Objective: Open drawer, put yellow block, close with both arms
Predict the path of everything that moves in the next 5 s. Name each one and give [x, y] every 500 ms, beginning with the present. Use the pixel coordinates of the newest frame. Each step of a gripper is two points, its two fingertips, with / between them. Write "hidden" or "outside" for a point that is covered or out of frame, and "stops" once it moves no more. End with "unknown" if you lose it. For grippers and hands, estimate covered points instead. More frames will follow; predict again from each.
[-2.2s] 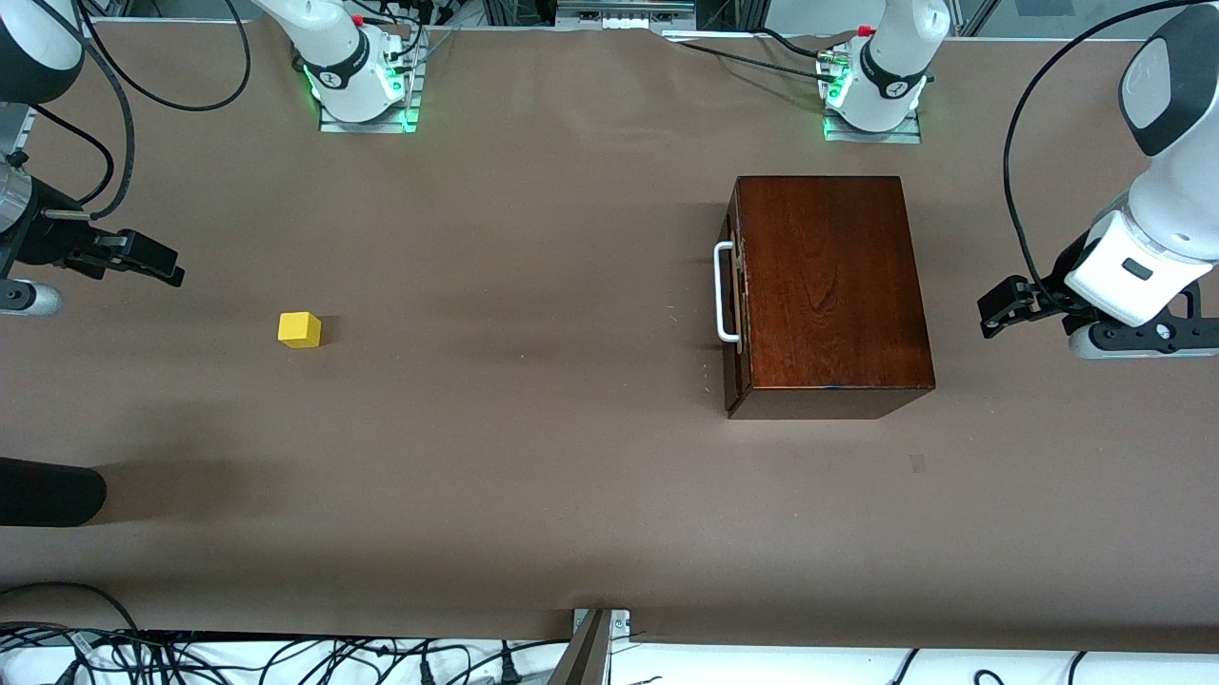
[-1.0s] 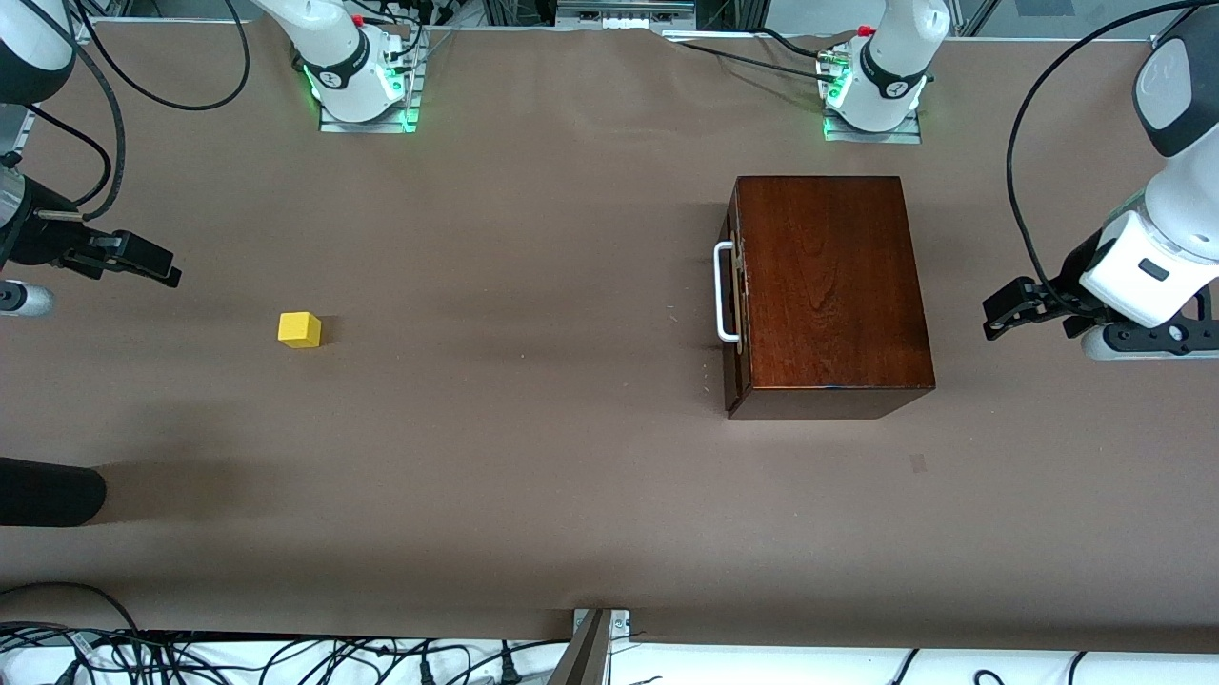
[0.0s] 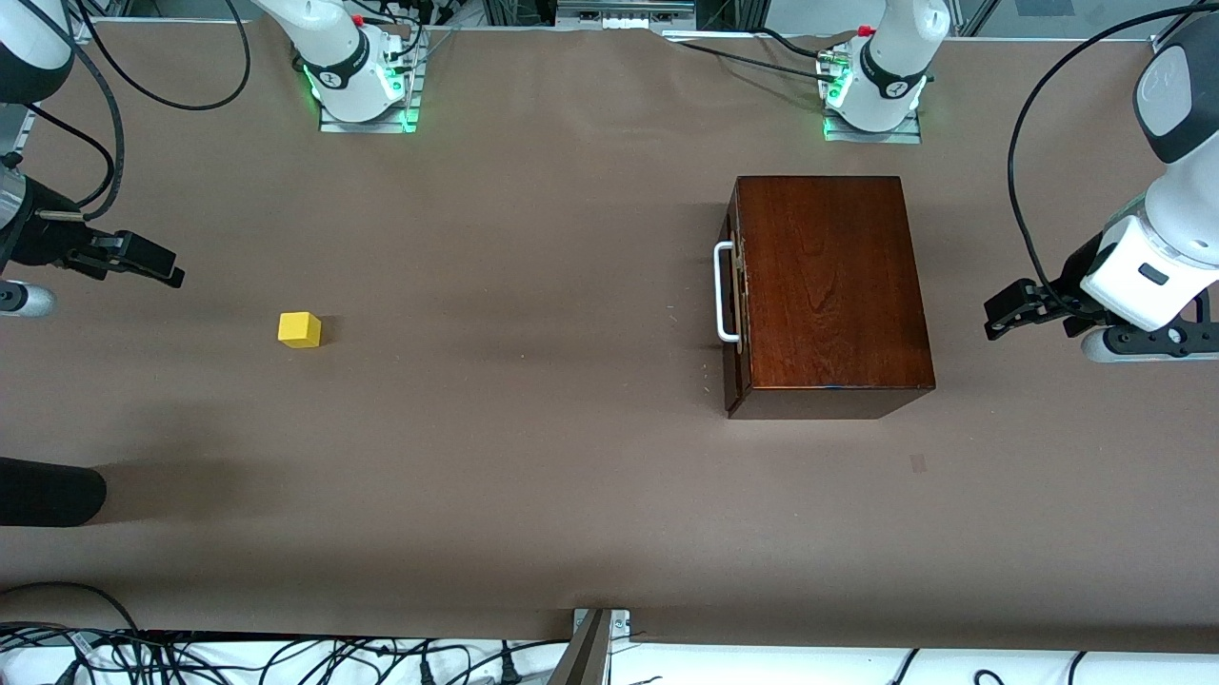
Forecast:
robot's left gripper: [991, 331]/[1064, 329] [990, 331]/[1064, 329] [989, 332]/[1062, 330] [967, 330]/[1040, 330] [851, 323]/[923, 326] [736, 307]/[801, 310] [677, 296]/[734, 298] [649, 282]/[704, 279] [669, 298]/[723, 293] [678, 305]/[731, 300] [678, 308]/[730, 302]

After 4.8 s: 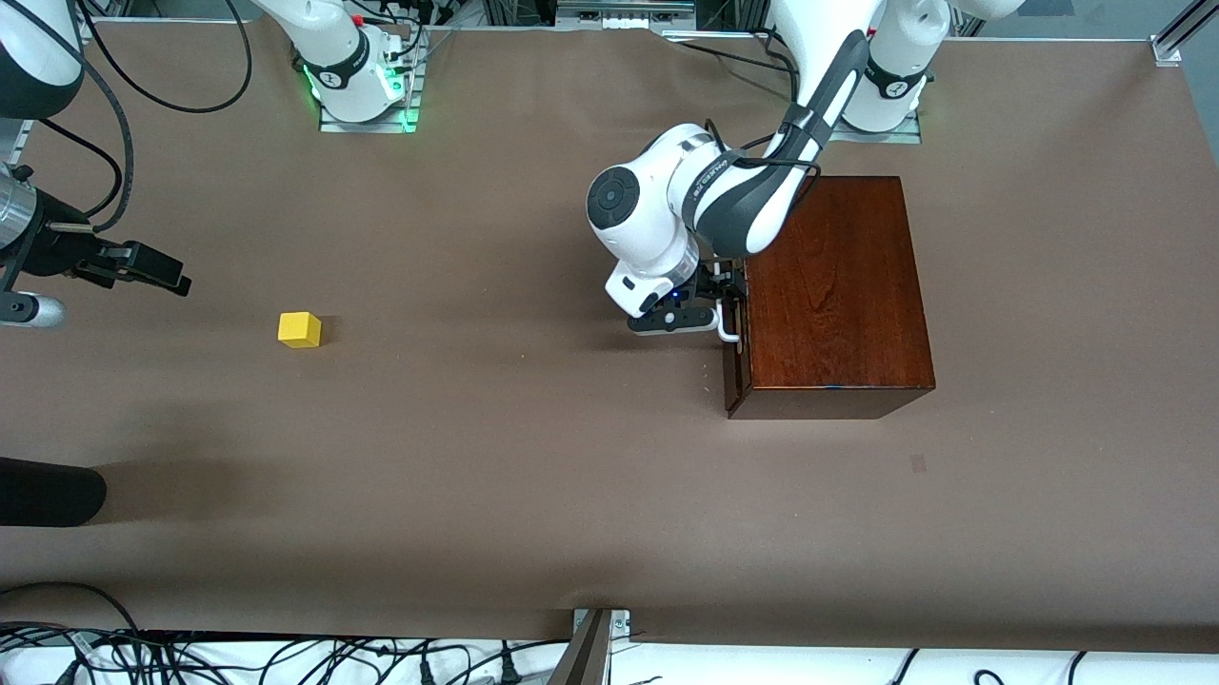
wooden drawer with white handle: [819, 293] [819, 293] [818, 293] [813, 293] [804, 293] [796, 293] [792, 293] [787, 293] [774, 293] [763, 293] [746, 293]
robot's left gripper: [680, 307]/[732, 302] [674, 309]/[726, 303] [670, 309]/[722, 301] [665, 307]/[716, 297] [649, 303]/[701, 294] [642, 305]/[694, 297] [642, 307]/[694, 298] [638, 310]/[689, 301] [624, 311]/[675, 300] [615, 312]/[665, 300] [584, 302]/[635, 291]
robot's right gripper: [116, 281]/[184, 288] [119, 282]/[186, 289] [119, 282]/[186, 289] [120, 282]/[187, 290] [122, 283]/[190, 290] [125, 283]/[192, 290] [127, 287]/[193, 295] [129, 287]/[195, 295] [134, 290]/[200, 297] stops

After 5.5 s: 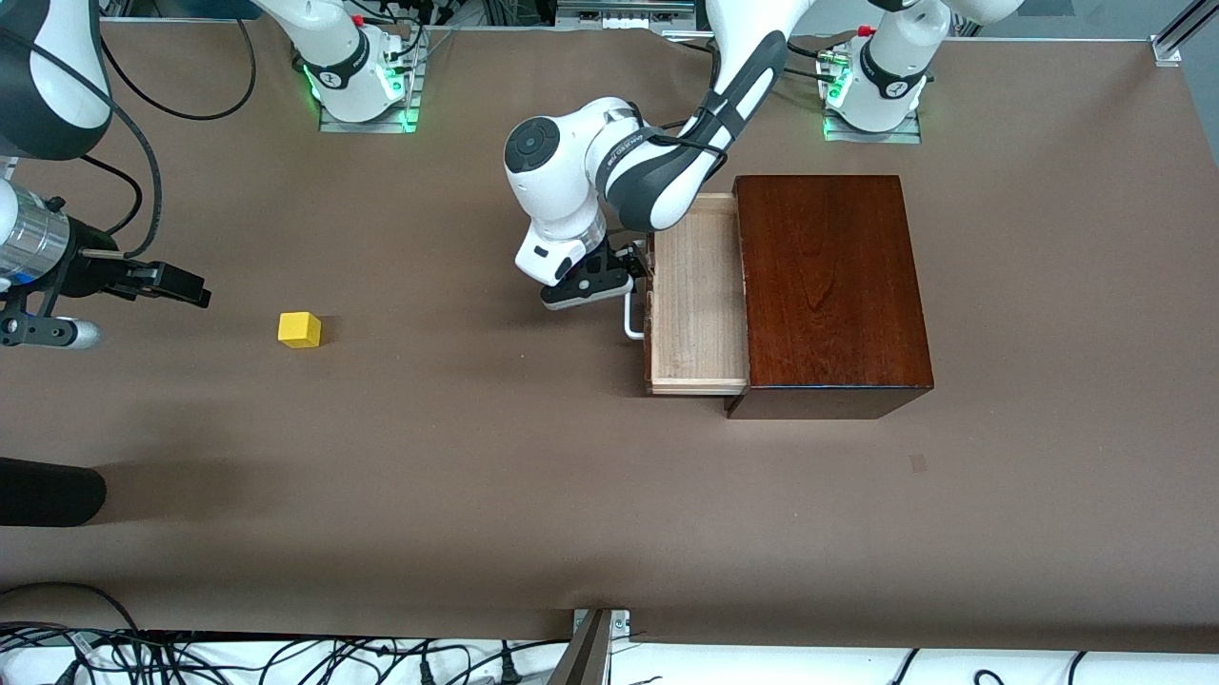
yellow block: [299, 329] [299, 329] [299, 329] [299, 329] [299, 329] [299, 329] [298, 330] [297, 331] [276, 340] [321, 331] [439, 303]
robot's left gripper: [578, 299]/[629, 287] [572, 297]/[624, 285] [570, 296]/[622, 285] [561, 277]/[613, 270] [580, 270]/[635, 258] [635, 281]/[697, 261] [744, 301]/[815, 285] [859, 269]/[935, 254] [916, 256]/[989, 243] [927, 266]/[998, 252] [934, 272]/[1006, 263]
robot's right gripper: [138, 292]/[204, 300] [138, 292]/[204, 300] [156, 305]/[219, 312] [206, 322]/[262, 328] [246, 328]/[298, 328] [261, 333]/[310, 329] [272, 330]/[320, 324] [285, 329]/[313, 325] [263, 337]/[294, 331] [293, 331]/[330, 320] [415, 300]/[451, 286]

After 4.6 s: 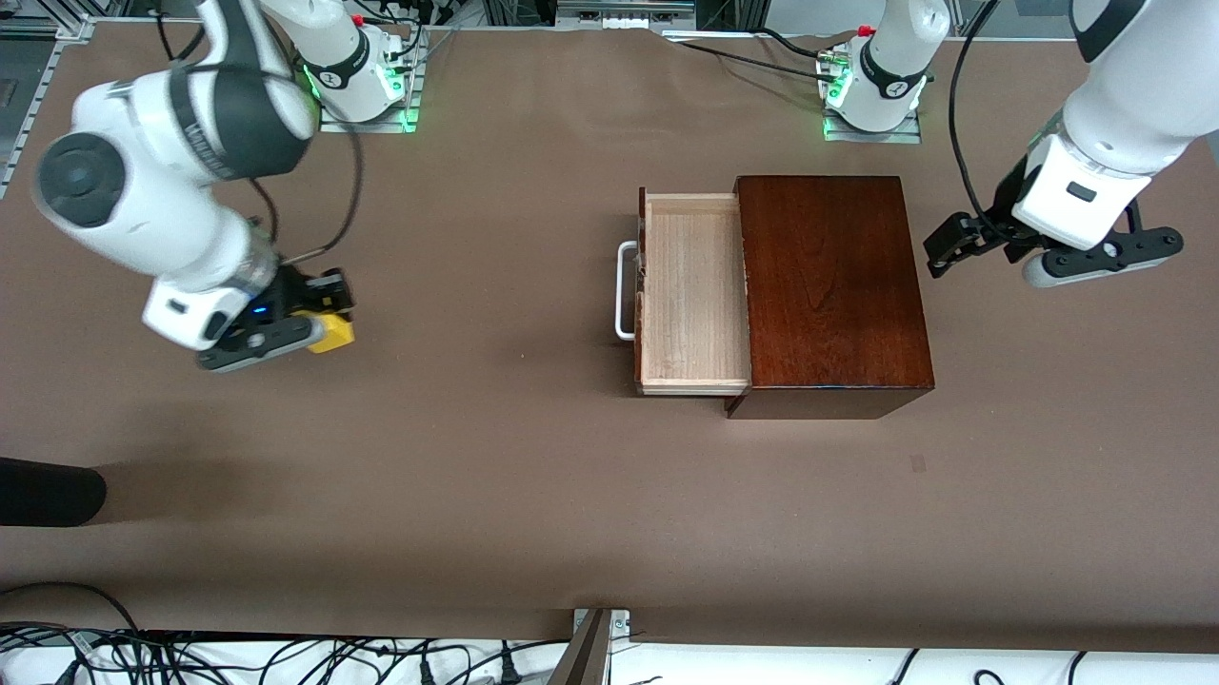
yellow block: [328, 329] [453, 300] [564, 274] [657, 259] [677, 271] [678, 283] stops
robot's left gripper: [932, 268]/[1003, 254] [934, 274]/[1007, 265] [962, 288]/[1038, 285] [951, 305]/[1026, 303] [954, 315]/[1030, 314] [952, 322]/[1028, 320] stops
robot's right gripper: [308, 328]/[345, 316] [429, 296]/[465, 282] [539, 270]/[572, 252] [642, 260]/[669, 236] [658, 280]/[674, 251] [667, 295]/[675, 266] [669, 308]/[674, 279] [672, 307]/[675, 279] [674, 305]/[677, 276] [673, 312]/[678, 264] [675, 299]/[682, 250]

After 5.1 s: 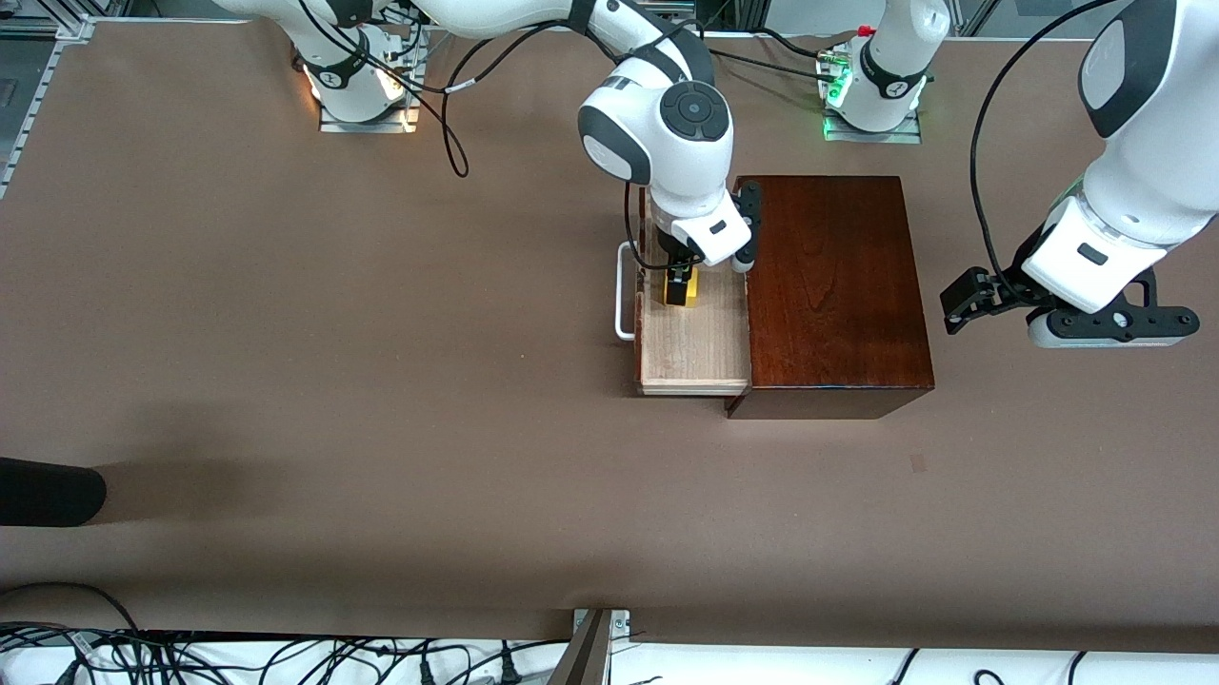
robot's left gripper: [951, 325]/[1026, 324] [951, 325]/[1026, 324] [951, 326]/[1027, 324] [949, 327]/[1024, 326] [947, 329]/[1022, 328] [947, 329]/[1022, 328] [980, 341]/[1055, 335] [991, 343]/[1066, 336] [963, 338]/[1036, 330] [849, 317]/[913, 296] [719, 297]/[770, 260]
robot's right gripper: [676, 299]/[683, 249] [623, 321]/[643, 267] [470, 378]/[515, 325] [342, 381]/[407, 340] [209, 333]/[282, 320] [132, 277]/[204, 279] [129, 273]/[199, 276] [132, 273]/[202, 277] [139, 274]/[208, 280] stops

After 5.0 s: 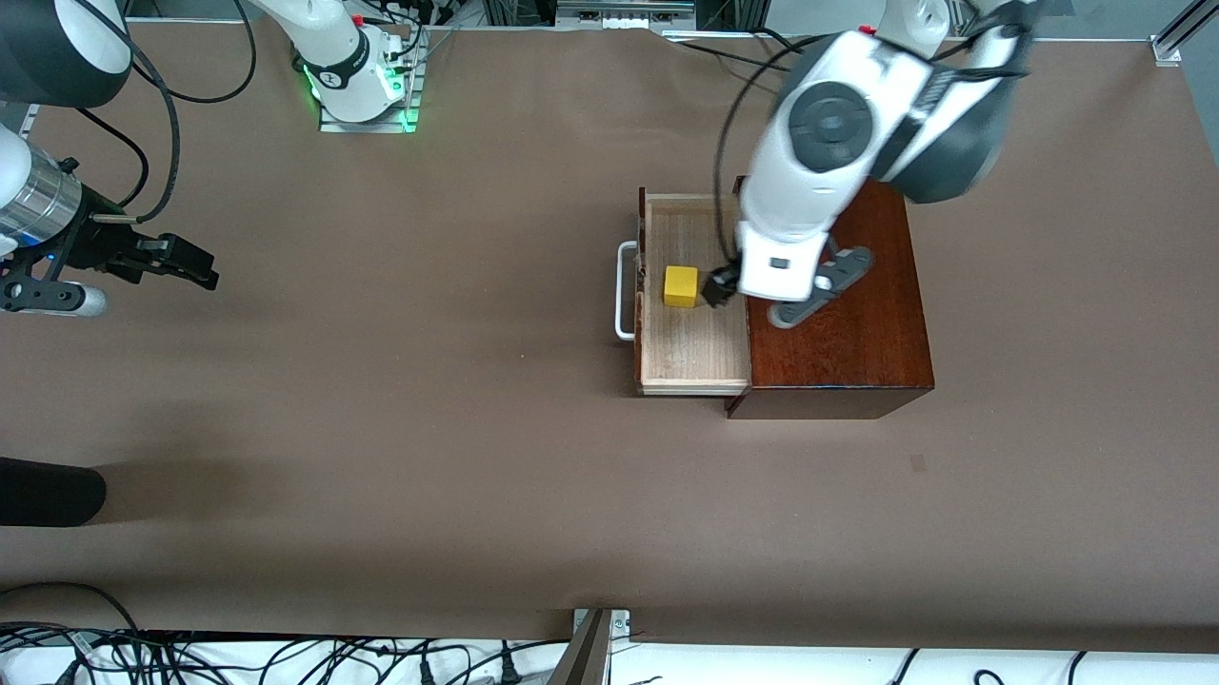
yellow block: [680, 287] [680, 287] [680, 287] [680, 287] [680, 287] [680, 287] [680, 287] [690, 290] [701, 289] [710, 287] hidden
wooden drawer with white handle: [720, 293] [720, 293] [720, 293] [720, 293] [720, 293] [720, 293] [720, 293] [732, 296] [745, 296] [771, 295] [804, 295]
robot's left gripper: [719, 297]/[770, 260] [634, 267]/[676, 227] [596, 275]/[634, 234] [585, 283]/[617, 241] [598, 280]/[610, 264] [620, 290]/[620, 289] [625, 295]/[625, 294] [637, 302]/[637, 301] [642, 306]/[642, 306] [675, 322]/[676, 322] [735, 340]/[735, 339]

